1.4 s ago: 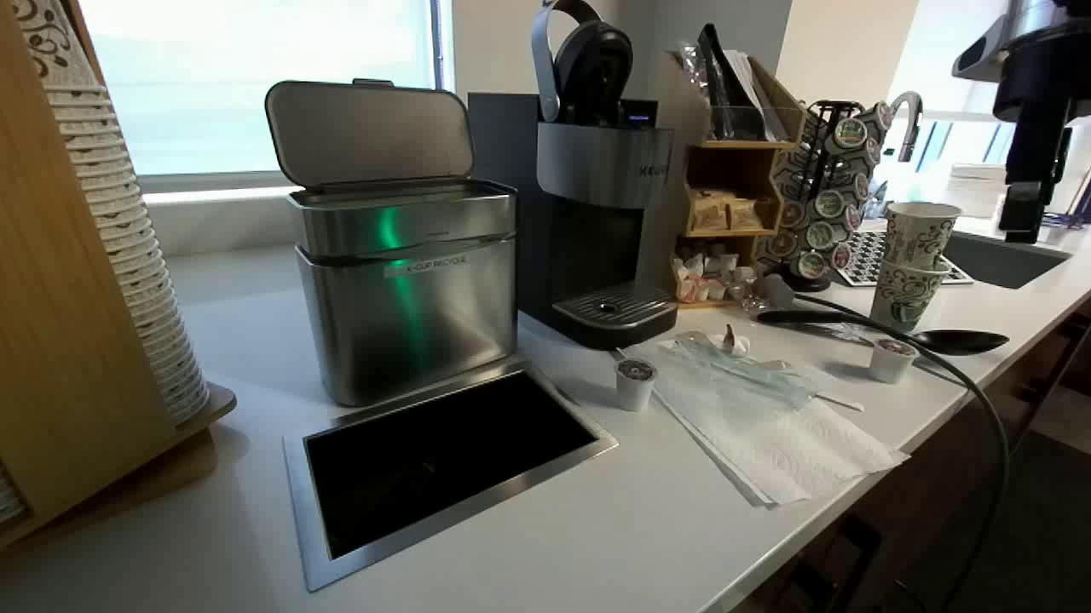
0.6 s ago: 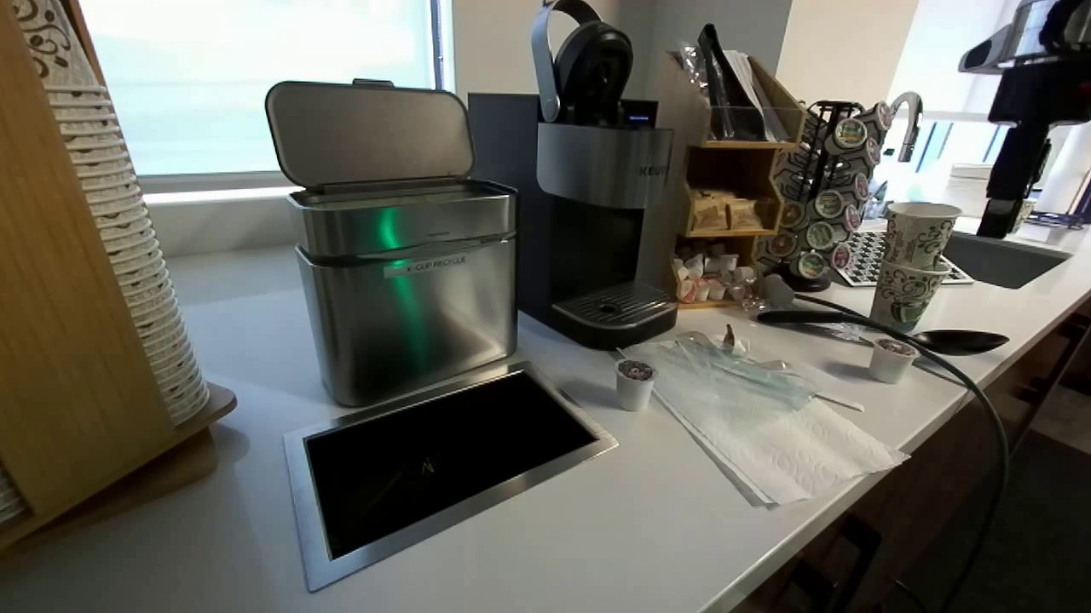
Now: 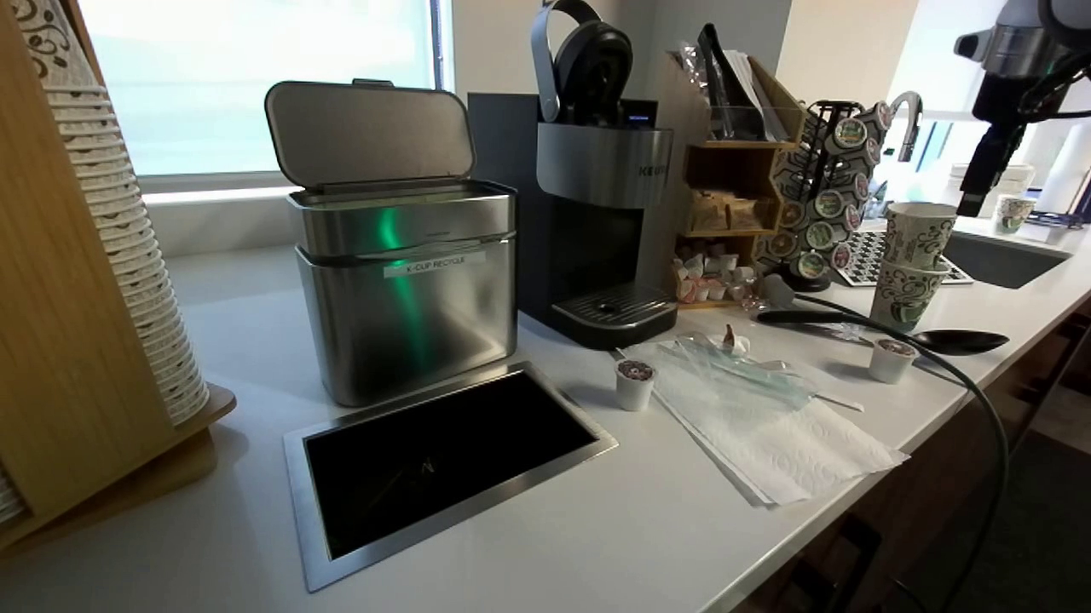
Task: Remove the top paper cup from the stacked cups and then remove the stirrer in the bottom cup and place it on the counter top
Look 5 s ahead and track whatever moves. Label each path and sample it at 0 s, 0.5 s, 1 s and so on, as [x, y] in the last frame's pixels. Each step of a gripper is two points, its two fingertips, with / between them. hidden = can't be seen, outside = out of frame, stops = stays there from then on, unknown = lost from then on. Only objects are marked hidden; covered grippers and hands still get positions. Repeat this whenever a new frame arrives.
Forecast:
patterned paper cup: [915, 243] [917, 243] [918, 243] [919, 241] [920, 207] [884, 200] [833, 204] [810, 227] [806, 263] [806, 288] [798, 293]
gripper: [986, 185]/[968, 214] [953, 183]/[941, 212] [928, 222]/[922, 241] [920, 218]/[919, 222] [926, 193]/[925, 194] [881, 123]/[880, 124] [822, 176]/[822, 177] [816, 194]/[815, 195] [805, 235]/[805, 236] [804, 267]/[803, 268] [793, 272]/[791, 273]

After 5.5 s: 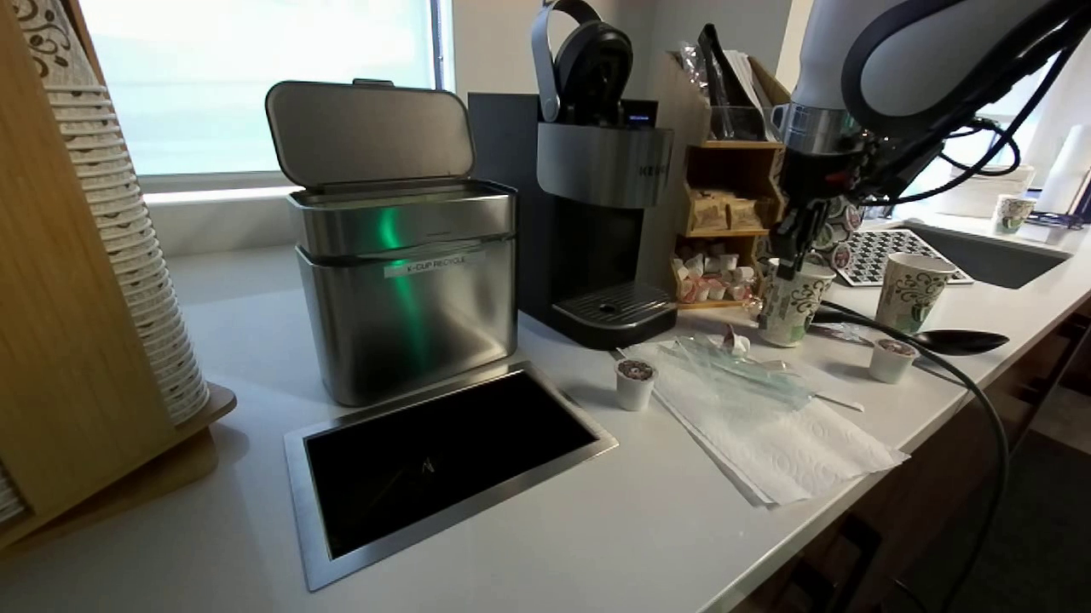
gripper: [791, 272]/[785, 277] [800, 248]/[777, 269] [867, 192]/[834, 216] [886, 190]/[854, 213] [915, 181]/[880, 201] [943, 163]/[920, 180] [1018, 148]/[1016, 162] [1002, 153]/[996, 169] [977, 197]/[974, 215] [965, 213]/[965, 230] [966, 212]/[966, 229]

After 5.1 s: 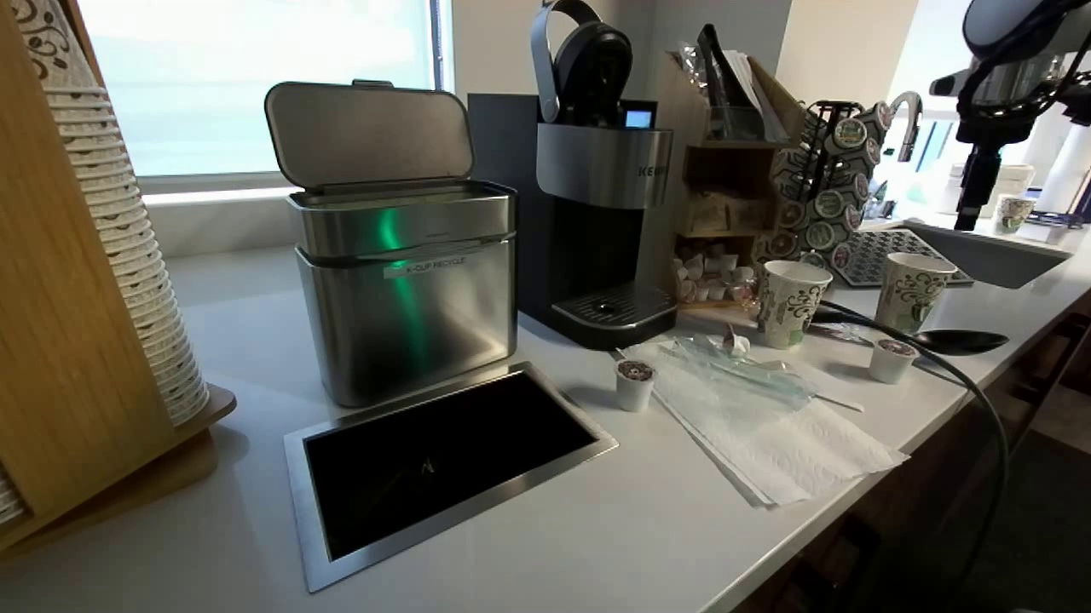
gripper: [966, 212]/[966, 229] [959, 206]/[959, 224] [934, 204]/[935, 223] [911, 232]/[910, 248] [939, 255]/[932, 270] [977, 242]/[963, 258] [972, 237]/[956, 254] [981, 236]/[969, 251] [993, 225]/[984, 241] [959, 228]/[956, 241] [937, 247]/[938, 259]

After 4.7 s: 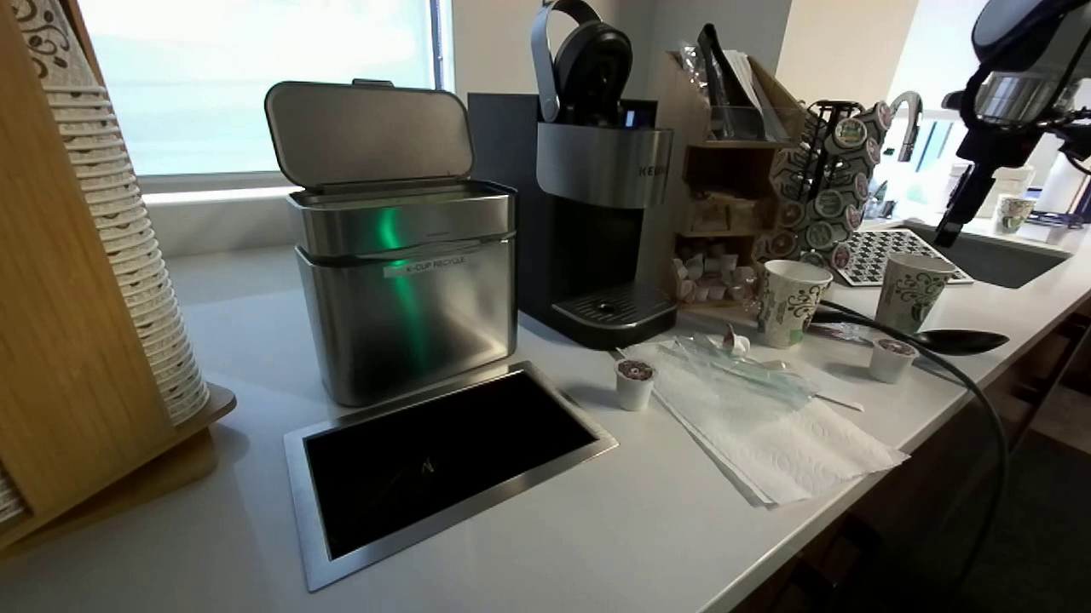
patterned paper cup: [910, 293] [910, 293] [910, 293] [910, 293] [921, 293] [939, 296] [942, 295] [937, 294] [922, 297] [946, 300] [960, 302]
gripper: [944, 235]/[944, 247] [929, 254]/[929, 264] [922, 249]/[923, 257] [918, 263]/[920, 268] [936, 284]/[938, 289] [959, 295]/[959, 297] [956, 295]/[956, 295] [939, 265]/[939, 265] [923, 262]/[923, 262] [945, 275]/[945, 275] [982, 293]/[982, 293]

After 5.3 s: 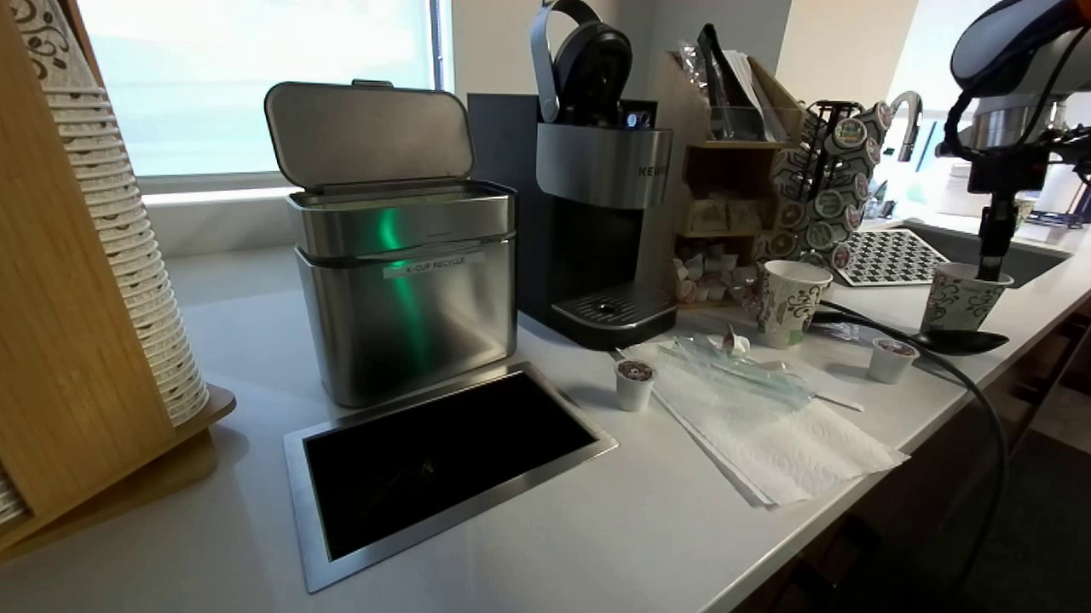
patterned paper cup: [961, 303] [961, 303] [961, 303] [961, 303] [961, 303] [961, 303] [959, 303] [957, 303] [949, 301] [941, 298] [938, 298]
thin coffee stirrer: hidden hidden hidden hidden hidden hidden hidden [979, 286] [967, 255] [951, 225] [899, 233]
gripper: [990, 283]/[990, 283] [1007, 243]/[1007, 243] [997, 255]/[998, 258] [989, 266]/[989, 273] [987, 275]/[986, 278] [984, 287]/[984, 290] [981, 302]/[980, 303] [985, 285]/[985, 285] [969, 256]/[969, 256] [965, 223]/[965, 223] [947, 203]/[947, 203]

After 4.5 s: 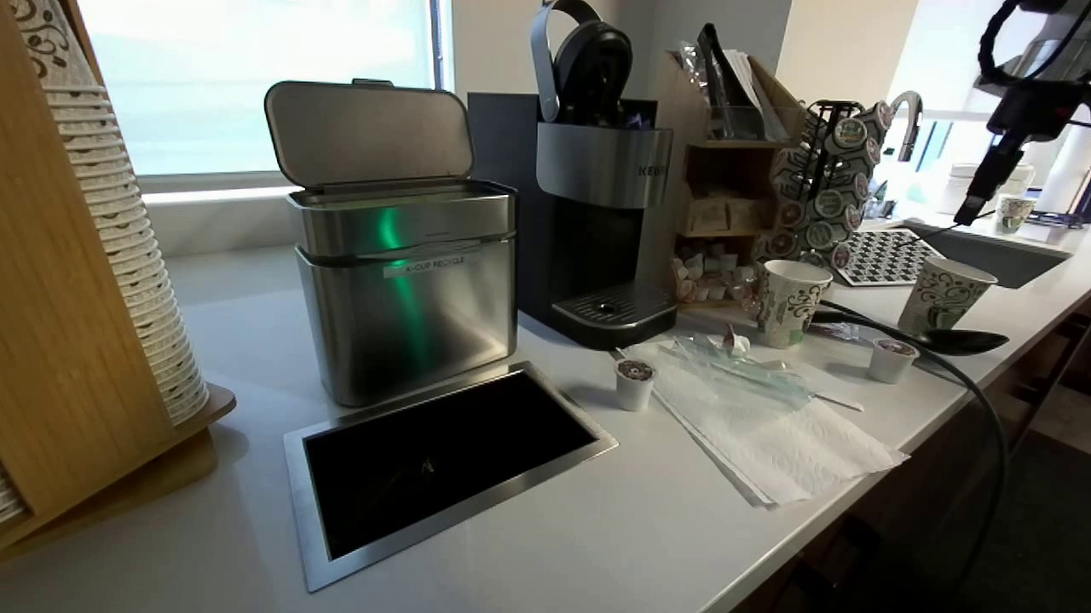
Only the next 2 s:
thin coffee stirrer: [955, 225] [903, 233] [851, 241] [808, 261] [798, 330]
gripper: [965, 226]/[964, 225] [951, 203]/[952, 203] [863, 227]/[864, 227] [826, 234]/[827, 235] [789, 242]/[796, 245]

